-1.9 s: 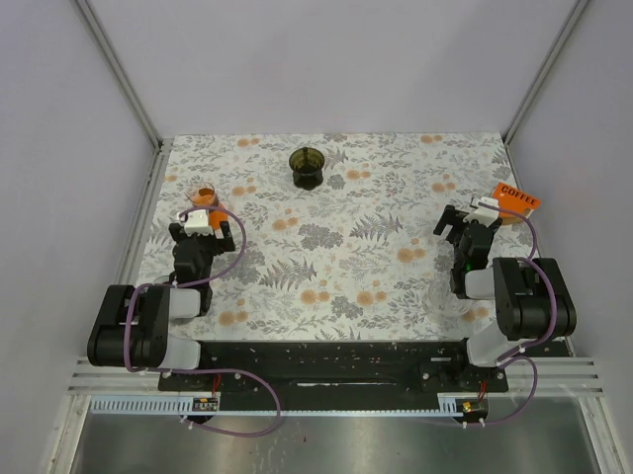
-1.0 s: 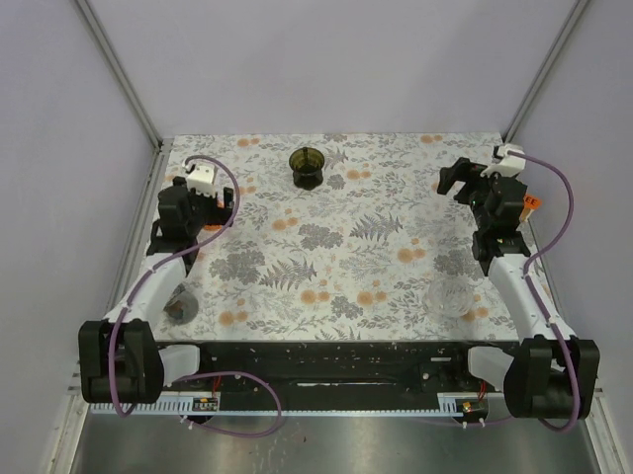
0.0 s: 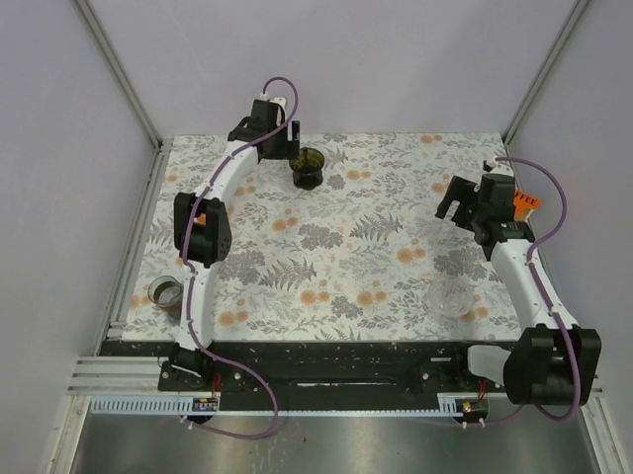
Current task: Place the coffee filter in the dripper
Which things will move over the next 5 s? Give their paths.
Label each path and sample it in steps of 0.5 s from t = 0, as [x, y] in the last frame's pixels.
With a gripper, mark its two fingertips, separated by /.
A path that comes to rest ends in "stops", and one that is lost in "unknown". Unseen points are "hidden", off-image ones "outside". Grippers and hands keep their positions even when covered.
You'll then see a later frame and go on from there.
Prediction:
dark green dripper: [307, 168] [307, 172] [304, 194] [298, 231] [294, 253] [296, 256] [300, 258] stops
clear glass dripper: [450, 296] [450, 296] [450, 296] [450, 296] [450, 296] [450, 296] [445, 298] [427, 278] [377, 243] [363, 234] [368, 237]
robot's left gripper: [273, 155]/[298, 155] [286, 168]/[297, 168] [294, 182]/[295, 182] [290, 228]/[291, 228] [287, 244]/[288, 245] [289, 243]/[291, 244] [293, 244]/[299, 248] [284, 229]/[296, 236] [257, 218]/[271, 222] [242, 210]/[260, 217] [185, 187]/[211, 192]
robot's right gripper: [440, 207]/[471, 218] [438, 210]/[469, 220] [435, 211]/[464, 221] [441, 227]/[472, 239] [427, 256]/[450, 269] [414, 277]/[440, 290] [420, 286]/[430, 291] [406, 268]/[406, 268] [363, 234]/[363, 234] [358, 218]/[358, 218] [370, 223]/[370, 223]

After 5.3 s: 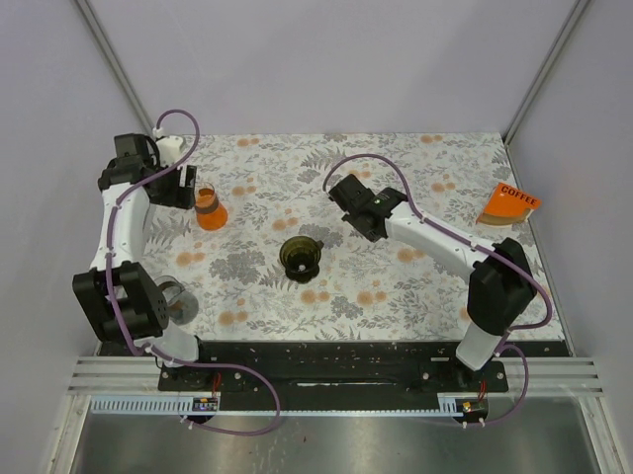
orange glass carafe: [209, 208] [209, 208] [213, 207] [223, 204] [268, 202] [309, 203] [326, 220] [343, 237] [351, 245] stops
clear glass dripper: [373, 240] [375, 242] [375, 242] [376, 242] [392, 237] [406, 233] [412, 234] [418, 235] [405, 228] [369, 214] [356, 214]
robot's left gripper: [167, 198]/[194, 203] [164, 201]/[191, 203] [186, 189]/[208, 189] [205, 193]/[205, 193] [246, 196]/[246, 196] [306, 181]/[306, 181] [350, 222]/[350, 222] [344, 223]/[349, 228] [324, 190]/[343, 209] [267, 185]/[290, 198] [268, 186]/[291, 199]
robot's right gripper: [382, 227]/[382, 227] [389, 229]/[389, 229] [392, 234]/[392, 234] [395, 233]/[395, 233] [402, 233]/[402, 233] [433, 217]/[433, 217] [454, 220]/[454, 220] [454, 222]/[454, 222] [427, 220]/[427, 220] [369, 227]/[369, 227] [359, 226]/[359, 226]

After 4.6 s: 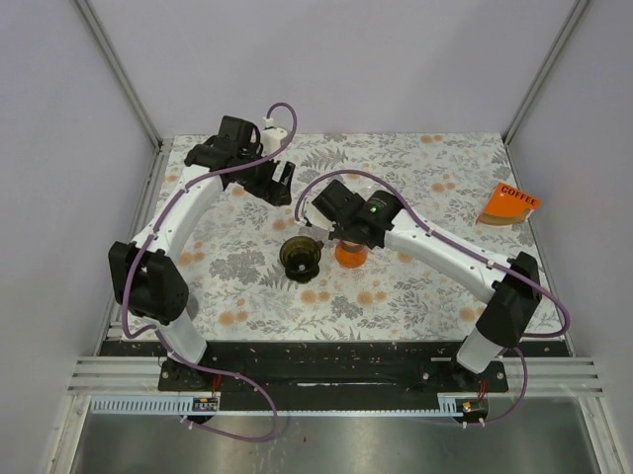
orange coffee filter box: [508, 204] [508, 204] [508, 204] [508, 204] [508, 204] [508, 204] [508, 204] [508, 204] [505, 202] [488, 203] [437, 209]
robot's left gripper: [267, 188]/[290, 201] [268, 186]/[291, 199] [268, 186]/[291, 199] [268, 188]/[290, 202] [267, 192]/[289, 205] [263, 197]/[285, 210] [253, 199]/[277, 211] stops
robot's right gripper: [368, 226]/[368, 226] [356, 228]/[356, 228] [350, 230]/[350, 230] [348, 244]/[353, 219] [328, 221]/[350, 188] [458, 162]/[489, 175] [498, 196]/[509, 222] [496, 205]/[500, 226] [498, 207]/[498, 207] [482, 200]/[482, 200] [431, 214]/[431, 214]

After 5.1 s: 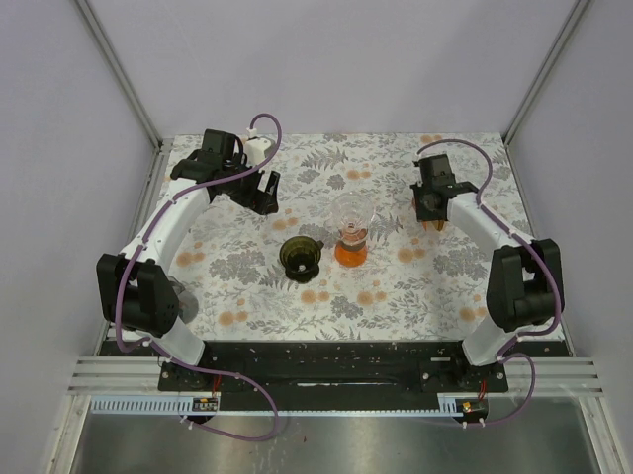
brown paper coffee filter: hidden [427, 217] [427, 217] [427, 217] [427, 217] [427, 217] [427, 217] [427, 217] [429, 216] [430, 208] [408, 194]
robot's left gripper: [254, 196]/[277, 209] [254, 196]/[277, 209] [254, 196]/[277, 209] [254, 196]/[277, 209] [254, 196]/[277, 209] [254, 196]/[277, 209] [254, 196]/[277, 209] [254, 196]/[277, 209] [255, 197]/[277, 210] [254, 196]/[277, 208] [303, 178]/[324, 206]
robot's right gripper: [426, 216]/[426, 216] [415, 223]/[417, 222] [407, 224]/[414, 222] [412, 214]/[417, 213] [428, 198]/[433, 196] [431, 201]/[434, 200] [431, 201]/[434, 200] [434, 203]/[434, 203] [438, 203]/[438, 203] [440, 195]/[440, 195] [417, 177]/[417, 177]

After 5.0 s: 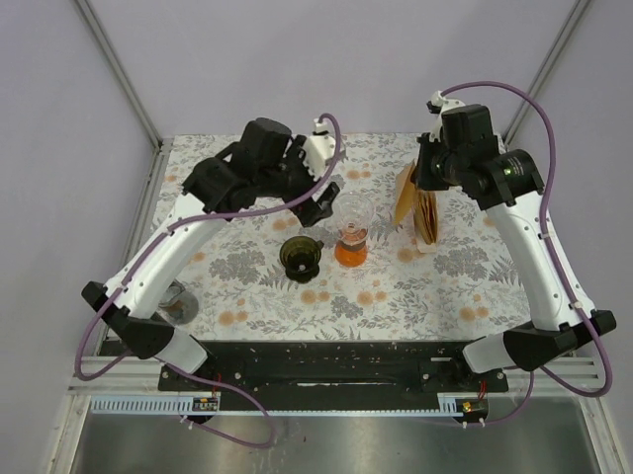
brown paper coffee filter: [405, 193] [385, 192] [372, 196] [347, 192] [337, 191] [334, 194] [339, 193] [344, 203] [346, 206] stops
robot's left gripper: [311, 180]/[331, 211] [350, 184]/[372, 218] [358, 187]/[364, 195] [339, 182]/[339, 182] [332, 188]/[332, 188] [331, 189]/[331, 189] [328, 190]/[328, 190] [326, 204]/[327, 204] [329, 212]/[330, 213] [329, 206]/[332, 208] [320, 200]/[340, 212]
robot's right gripper: [412, 178]/[412, 178] [381, 184]/[381, 184] [377, 186]/[377, 186] [370, 189]/[375, 188] [351, 199]/[371, 196] [334, 199]/[352, 195] [358, 191]/[358, 191] [363, 202]/[363, 202] [367, 205]/[367, 205] [368, 206]/[371, 205] [358, 205]/[375, 202]

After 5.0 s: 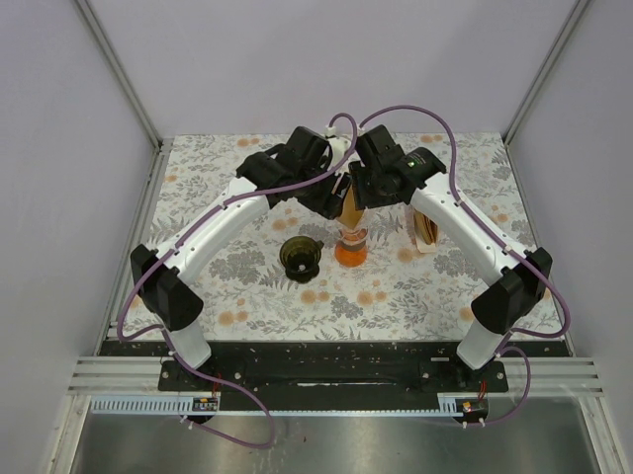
robot's left gripper: [320, 200]/[340, 212] [310, 185]/[333, 198] [285, 172]/[316, 187] [275, 180]/[305, 191] [299, 195]/[325, 199] [309, 207]/[332, 208] [316, 211]/[330, 211] [323, 211]/[332, 211] [326, 210]/[329, 210] stops
robot's right gripper: [359, 205]/[375, 202] [354, 202]/[373, 198] [354, 175]/[358, 173] [348, 195]/[348, 195] [348, 214]/[348, 214] [349, 222]/[349, 222] [346, 223]/[346, 223] [346, 224]/[346, 224] [345, 218]/[345, 218] [341, 211]/[343, 210] [341, 189]/[367, 178]

